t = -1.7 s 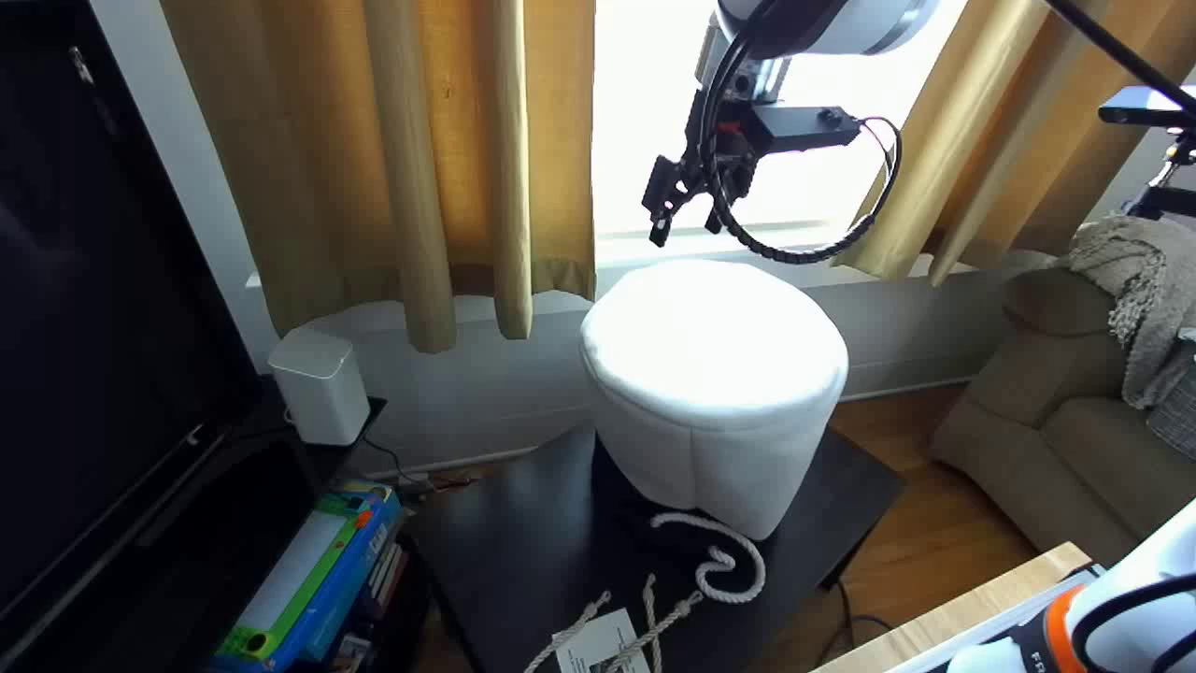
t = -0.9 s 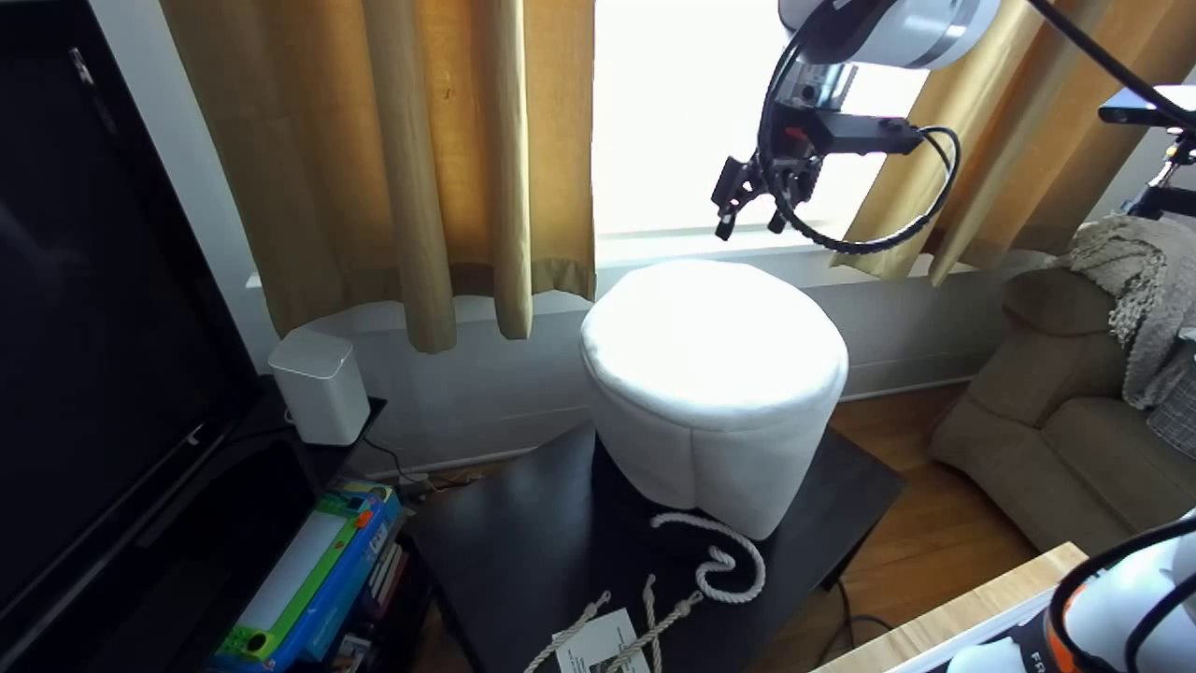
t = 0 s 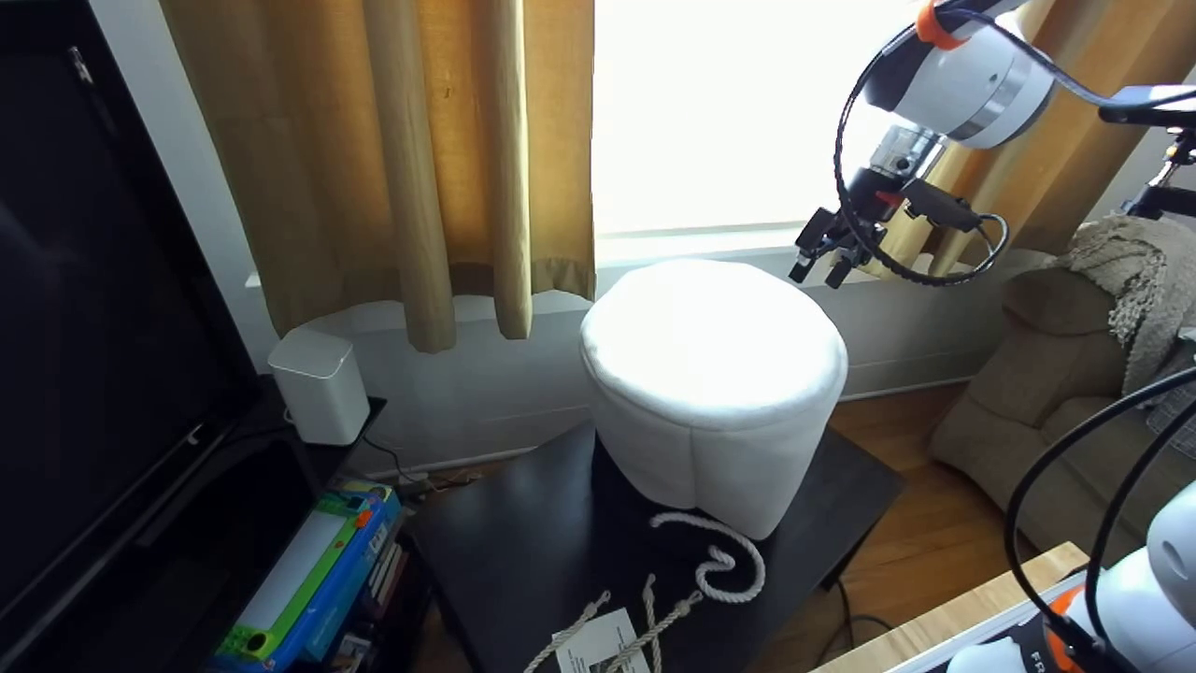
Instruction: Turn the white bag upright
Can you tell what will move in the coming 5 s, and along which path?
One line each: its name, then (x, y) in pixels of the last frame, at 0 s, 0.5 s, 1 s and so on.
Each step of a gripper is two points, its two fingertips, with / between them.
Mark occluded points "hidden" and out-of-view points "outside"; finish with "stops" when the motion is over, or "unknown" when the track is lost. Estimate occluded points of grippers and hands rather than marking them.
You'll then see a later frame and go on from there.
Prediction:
white bag with black rim: (706, 409) (706, 409) (706, 409) (710, 404) (722, 397) (737, 389) (768, 368) (761, 384) (754, 399) (748, 414) (751, 426)
gripper: (830, 288)/(797, 284) (818, 310)/(786, 304) (791, 319)/(762, 309) (776, 313)/(763, 309) (782, 301)/(777, 301) (790, 290)/(785, 290) (799, 271)/(794, 273) (766, 300)/(760, 302) (749, 319)/(727, 325) (751, 323)/(700, 331) (724, 324)/(676, 329)

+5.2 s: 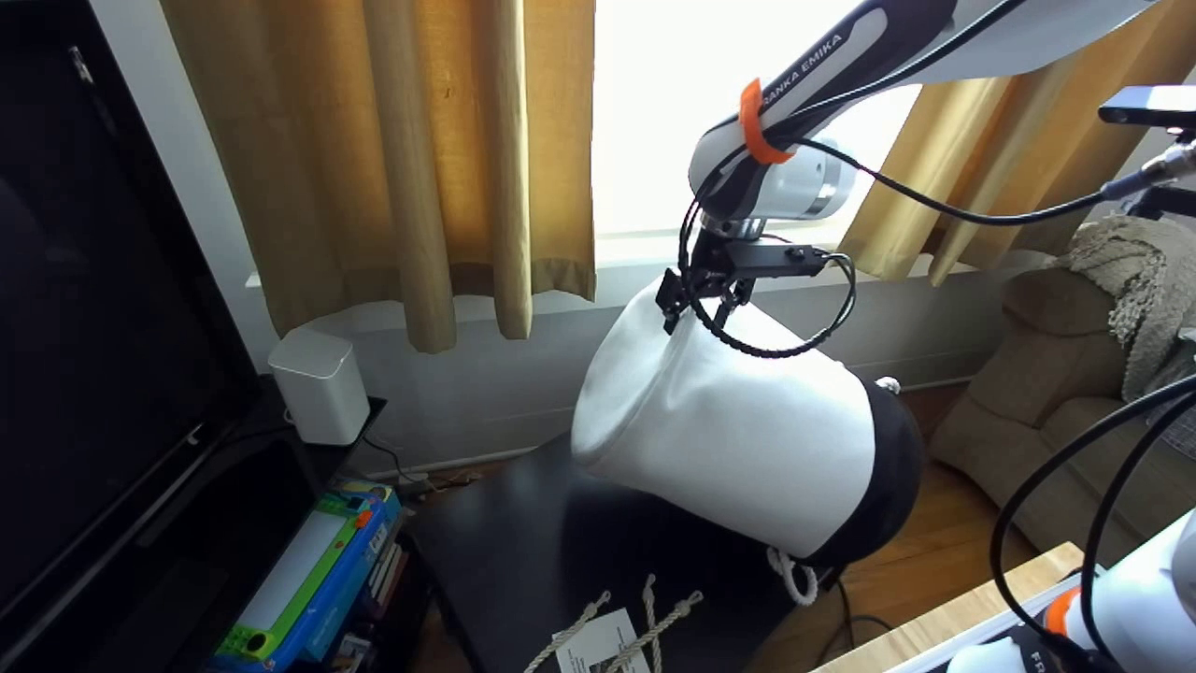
white bag with black rim: (749, 424) (737, 423) (731, 426) (717, 442) (703, 457) (693, 466) stops
gripper: (716, 328)/(672, 333) (703, 331)/(661, 335) (693, 340)/(653, 338) (686, 336)/(648, 327) (688, 332)/(651, 322) (750, 320)/(713, 313) (846, 326)/(808, 316) (877, 367)/(836, 356) (875, 387)/(834, 376) (859, 394)/(821, 379) (832, 401)/(800, 384)

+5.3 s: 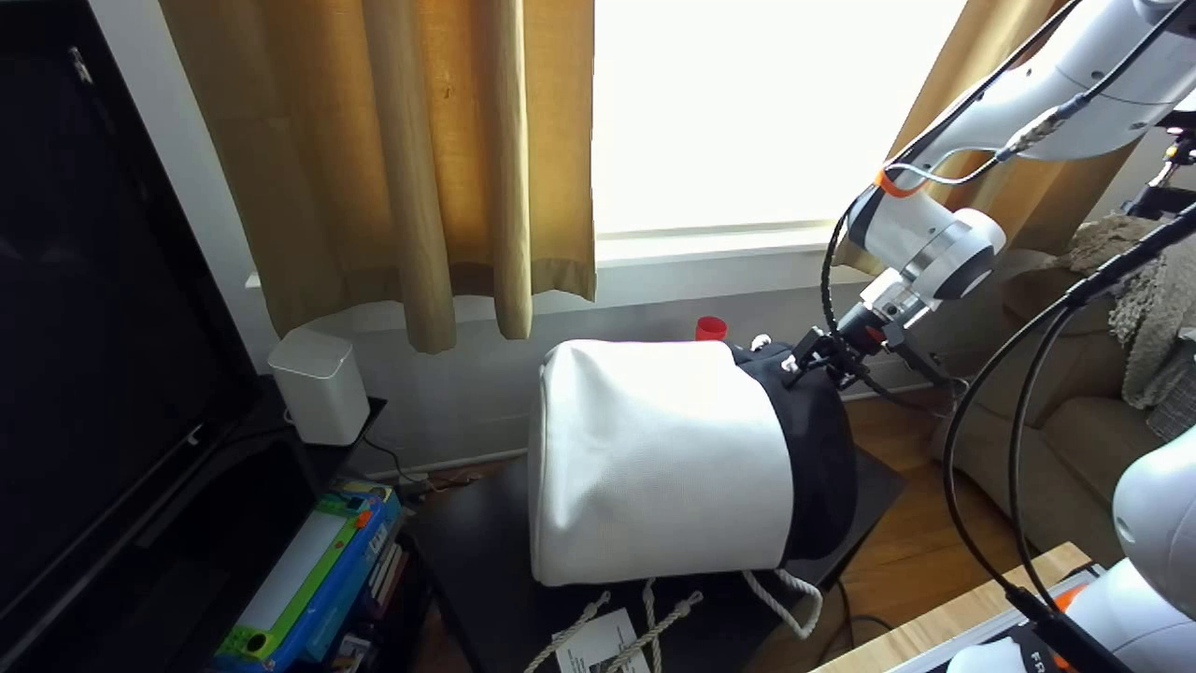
white bag with black rim: (688, 460) (695, 451) (703, 443) (718, 427) (746, 401) (774, 397) (793, 404) (799, 403) (806, 402) (801, 407) (781, 417)
gripper: (809, 399)/(787, 387) (790, 383)/(786, 380) (788, 364)/(786, 363) (801, 331)/(799, 331) (819, 296)/(817, 296) (833, 283)/(830, 283) (834, 278)/(831, 279) (835, 278)/(832, 279) (831, 271)/(829, 273) (804, 294)/(801, 296) (785, 291)/(775, 298)

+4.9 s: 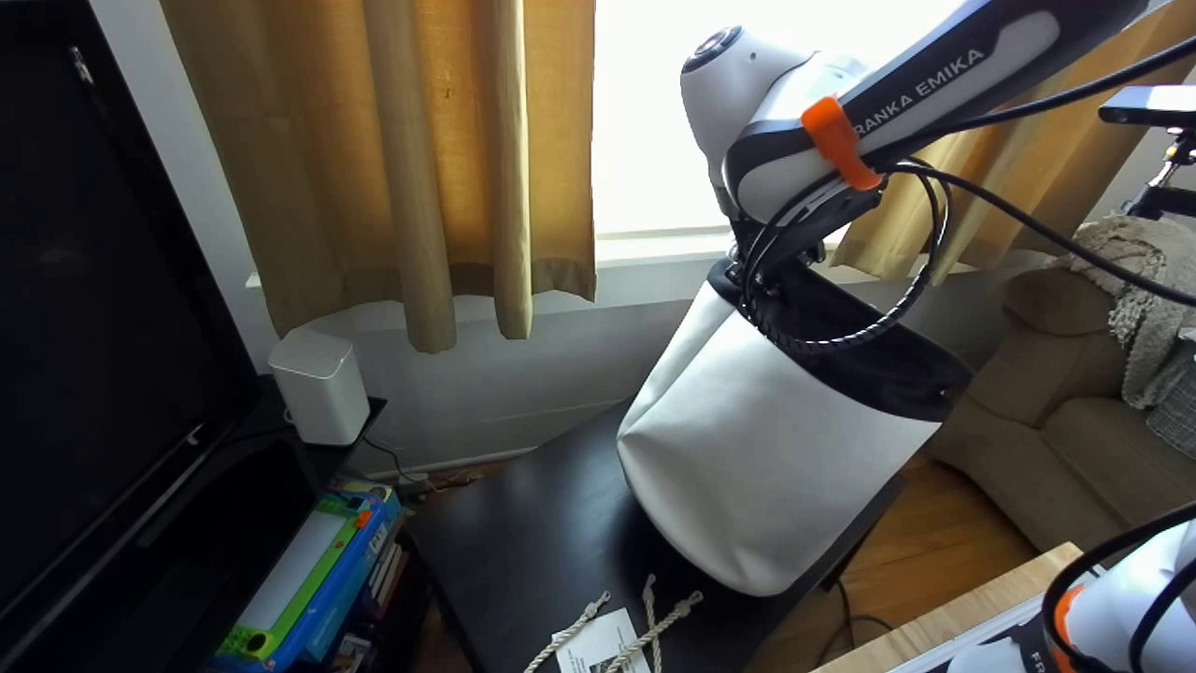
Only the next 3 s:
white bag with black rim: (785, 417) (759, 420) (742, 415) (706, 408) (686, 408) (697, 410) (699, 411)
gripper: (789, 293)/(783, 297) (759, 283)/(722, 300) (735, 273)/(681, 287) (742, 226)/(684, 232) (783, 179)/(720, 183) (849, 137)/(776, 144) unknown

